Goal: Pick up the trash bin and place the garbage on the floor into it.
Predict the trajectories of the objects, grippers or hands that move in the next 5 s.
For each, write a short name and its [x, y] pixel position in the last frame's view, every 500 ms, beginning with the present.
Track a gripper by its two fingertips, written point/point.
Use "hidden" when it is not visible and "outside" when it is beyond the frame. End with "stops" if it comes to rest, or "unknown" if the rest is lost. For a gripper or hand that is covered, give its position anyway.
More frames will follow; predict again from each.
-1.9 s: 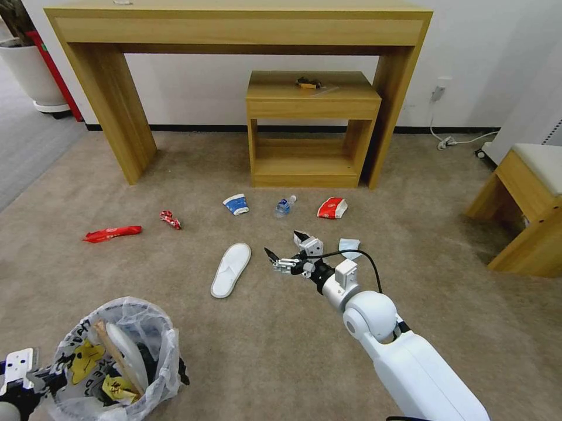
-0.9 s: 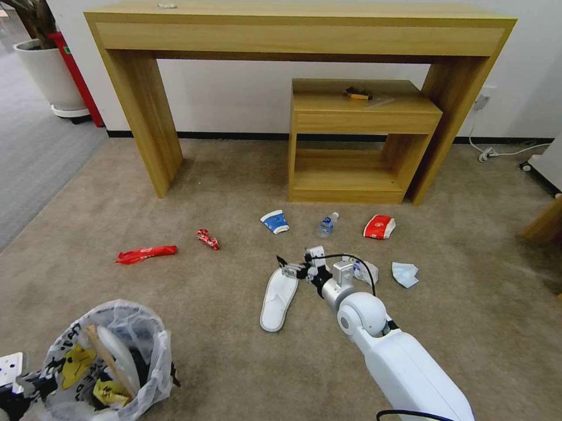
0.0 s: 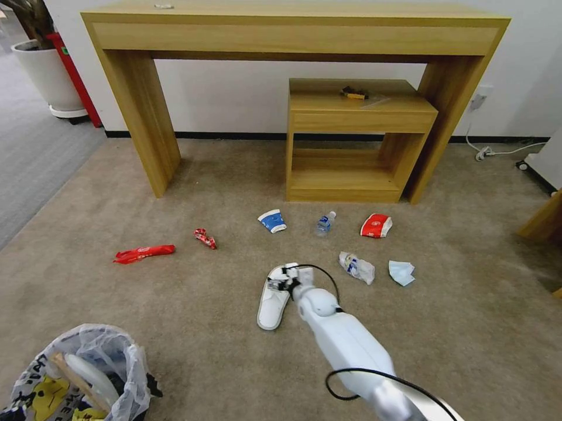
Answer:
trash bin with plastic liner: [81, 388] [83, 386] [84, 384] [86, 382] [90, 377] [100, 370] [110, 362] [117, 357] [121, 355] [128, 349] [129, 350]
white slipper: [276, 297] [276, 297] [276, 297] [277, 294] [280, 285] [269, 259] [258, 233] [249, 218] [244, 220] [232, 224] [214, 227]
robot's left gripper: [34, 397]/[34, 397] [36, 392]/[37, 392] [38, 390]/[38, 390] [40, 387]/[41, 387] [43, 382]/[43, 382] [53, 373]/[53, 373] [70, 352]/[70, 352] [72, 349]/[72, 349] [72, 349]/[72, 349] [87, 341]/[88, 341] [93, 336]/[93, 336]
robot's right gripper: [294, 274]/[268, 278] [301, 279]/[276, 284] [294, 284]/[270, 292] [288, 285]/[276, 289] [284, 288]/[284, 288] [278, 275]/[277, 275] [260, 218]/[260, 218] [253, 215]/[253, 215] [254, 215]/[254, 215] [236, 220]/[235, 221] [200, 215]/[200, 215]

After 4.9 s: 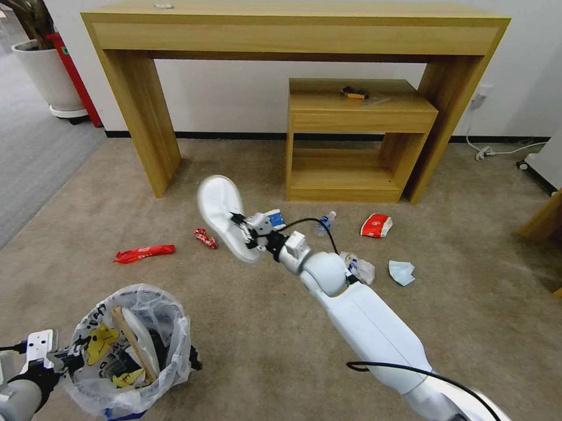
trash bin with plastic liner: [128, 352] [134, 345] [138, 339] [136, 339] [134, 338] [132, 337] [125, 343] [113, 350] [102, 356] stops
white slipper: [227, 218] [159, 263] [119, 294] [120, 300] [124, 306] [129, 315] [128, 325] [119, 346] [107, 352] stops
long red wrapper: [144, 253] [144, 253] [144, 253] [144, 253] [144, 253] [144, 253] [144, 253] [144, 253] [148, 255] [166, 265] [184, 275]
crushed red can: [205, 239] [205, 239] [205, 239] [205, 239] [205, 239] [205, 239] [205, 239] [205, 239] [209, 240] [229, 249] [248, 258]
crumpled clear plastic bottle: [357, 268] [357, 268] [357, 268] [357, 268] [357, 268] [357, 268] [357, 268] [357, 268] [363, 270] [389, 281] [416, 293]
robot's left gripper: [90, 339]/[90, 339] [98, 329]/[99, 329] [101, 324]/[101, 324] [95, 325]/[95, 325] [95, 325]/[95, 325] [94, 323]/[94, 323] [86, 330]/[86, 330] [69, 343]/[69, 343] [56, 351]/[56, 351] stops
robot's right gripper: [221, 213]/[221, 214] [133, 265]/[133, 266] [120, 296]/[120, 296] [135, 283]/[123, 306] [148, 276]/[125, 320] [147, 287]/[124, 333] [158, 272]/[131, 317] [238, 247]/[207, 274] [317, 243]/[285, 257] [322, 239]/[290, 252] [318, 241]/[286, 256]

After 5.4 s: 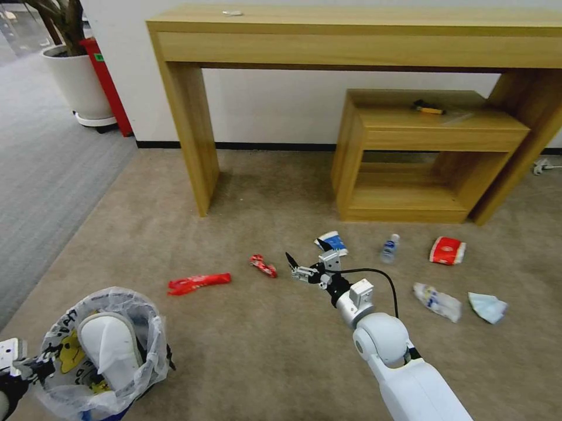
trash bin with plastic liner: [104, 355] [106, 355] [108, 352] [113, 346] [122, 336] [128, 330] [130, 330] [131, 330] [131, 329] [131, 329] [135, 326]
white slipper: [111, 351] [113, 350] [115, 347] [120, 342] [130, 334] [137, 329] [139, 328] [140, 328] [140, 328] [140, 327] [145, 323]
long red wrapper: [198, 282] [227, 301] [241, 317] [246, 326] [246, 326] [246, 326] [246, 326] [246, 324] [248, 319] [249, 314] [247, 274]
crushed red can: [263, 266] [295, 283] [311, 297] [318, 305] stops
crumpled clear plastic bottle: [437, 302] [483, 323] [510, 342] [524, 353] stops
robot's left gripper: [61, 347]/[62, 347] [64, 346]/[64, 346] [65, 344]/[66, 344] [73, 334]/[74, 334] [81, 325]/[81, 325] [92, 316]/[92, 316] [91, 318]/[91, 318] [93, 317]/[93, 317] [92, 315]/[93, 315] stops
robot's right gripper: [318, 241]/[287, 255] [315, 243]/[284, 258] [310, 249]/[280, 263] [269, 278]/[250, 301] [259, 303]/[248, 331] [264, 310]/[252, 335] [262, 314]/[250, 336] [261, 315]/[251, 333] [259, 318]/[252, 329] [256, 323]/[255, 324] [256, 280]/[255, 281]

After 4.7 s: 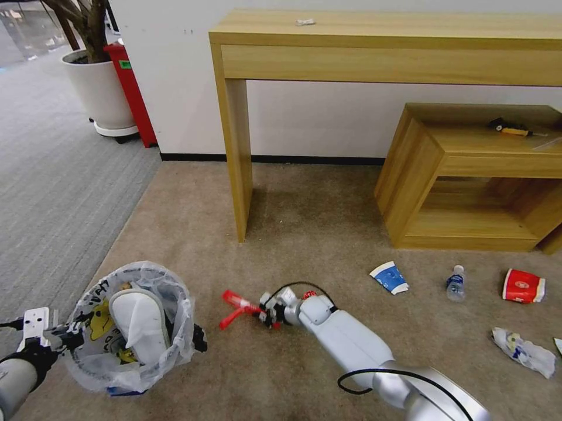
trash bin with plastic liner: [131, 329] [138, 324] [183, 300] [209, 288] [199, 285] [176, 291] [168, 305] [168, 316] [169, 327] [166, 330] [163, 333]
white slipper: [140, 327] [148, 321] [191, 299] [217, 285] [209, 283] [189, 287] [183, 303] [183, 314] [184, 325] [182, 327] [180, 330]
long red wrapper: [249, 312] [245, 248] [212, 187] [184, 233] [183, 255] [165, 273] [161, 293] [161, 306] [161, 317] [158, 320] [155, 323]
crushed red can: [318, 305] [318, 305] [318, 305] hidden hidden [318, 305] hidden hidden [318, 305] [319, 316] [321, 326]
crumpled clear plastic bottle: [524, 353] [524, 353] [524, 353] [524, 353] [524, 353] [524, 353] [524, 353] [524, 353] [524, 353] [531, 366] [537, 378]
robot's left gripper: [92, 315]/[93, 315] [103, 309]/[103, 309] [158, 281]/[159, 281] [181, 266]/[181, 266] [174, 264]/[175, 264] [146, 272]/[146, 272] [138, 284]/[138, 284] [141, 296]/[141, 296] [140, 307]/[140, 307] [135, 309]/[135, 309] [134, 311]/[135, 311]
robot's right gripper: [256, 311]/[255, 313] [250, 249]/[248, 250] [212, 199]/[211, 200] [194, 245]/[192, 247] [192, 267]/[190, 268] [193, 267]/[176, 283] [202, 245]/[171, 273] [282, 240]/[254, 257] [351, 263]/[321, 274] [374, 272]/[342, 281] [362, 280]/[332, 290]

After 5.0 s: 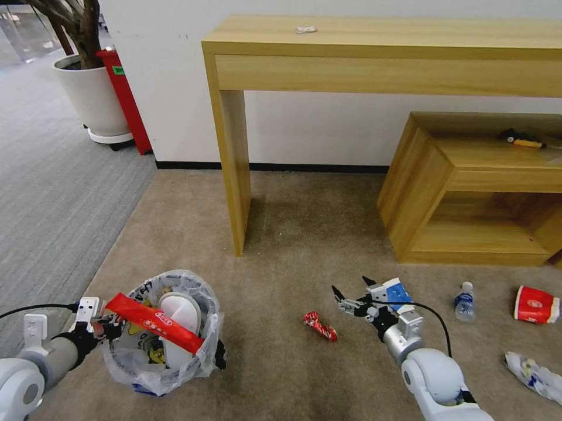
trash bin with plastic liner: [163, 333] [160, 332] [157, 335] [158, 334] [160, 334] [178, 329] [208, 320] [231, 312] [231, 313] [227, 316] [217, 325]
white slipper: [180, 330] [177, 330] [174, 332] [175, 330] [177, 330] [194, 326] [221, 318] [243, 311] [244, 310] [241, 310] [232, 318]
long red wrapper: [155, 323] [151, 323] [148, 325] [149, 324] [151, 324] [171, 319] [202, 309] [228, 301] [227, 305] [220, 318] [207, 330]
crushed red can: [321, 326] [321, 331] [321, 331] [321, 331] [322, 329] [306, 315] [278, 296] [254, 282] [246, 297] [236, 335] [224, 347]
robot's left gripper: [134, 311]/[135, 311] [130, 311]/[130, 311] [127, 313]/[127, 313] [129, 312]/[129, 312] [130, 312]/[130, 312] [136, 307]/[136, 307] [192, 292]/[192, 292] [207, 286]/[208, 286] [207, 288]/[207, 288] [198, 292]/[198, 292] [167, 306]/[167, 306]
robot's right gripper: [362, 280]/[332, 290] [339, 318]/[313, 331] [342, 332]/[316, 344] [338, 331]/[318, 341] [332, 334]/[326, 338] [336, 305]/[331, 308] [303, 251]/[298, 256] [262, 289]/[258, 296] [260, 285]/[247, 302] [282, 253]/[253, 278] [363, 252]/[329, 264]

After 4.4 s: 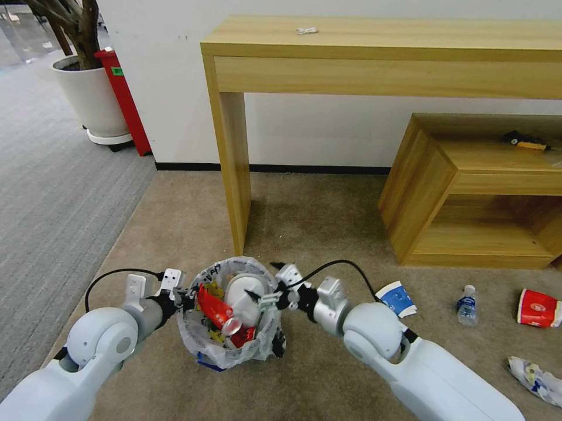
trash bin with plastic liner: [229, 314] [219, 323] [209, 332] [200, 340] [198, 343] [197, 347] [198, 349] [199, 350] [185, 346] stops
white slipper: [243, 308] [234, 316] [225, 325] [218, 332] [216, 335] [215, 339] [216, 341] [217, 342] [204, 337] stops
long red wrapper: [222, 316] [210, 328] [198, 340] [188, 350] [187, 353] [186, 356] [187, 359] [187, 360] [173, 355] stops
crushed red can: [238, 332] [227, 344] [215, 356] [206, 366] [205, 370] [203, 373] [204, 376] [205, 377] [193, 372] stops
crumpled clear plastic bottle: [540, 382] [532, 384] [524, 385] [510, 386] [476, 385] [441, 384] [431, 392] [429, 403] stops
robot's left gripper: [202, 290]/[202, 290] [171, 305]/[171, 305] [169, 309]/[169, 309] [172, 311]/[172, 311] [171, 317]/[171, 317] [166, 320]/[166, 320] [169, 323]/[169, 323] [170, 322]/[170, 322] [151, 320]/[151, 320] [157, 322]/[158, 322] [157, 320]/[157, 320]
robot's right gripper: [273, 263]/[247, 290] [348, 243]/[316, 257] [380, 263]/[345, 276] [386, 263]/[352, 276] [395, 270]/[359, 282] [398, 274]/[363, 286] [397, 278]/[362, 289] [395, 287]/[361, 299] [424, 359]/[394, 374] [439, 380]/[408, 392] [423, 383]/[399, 391]

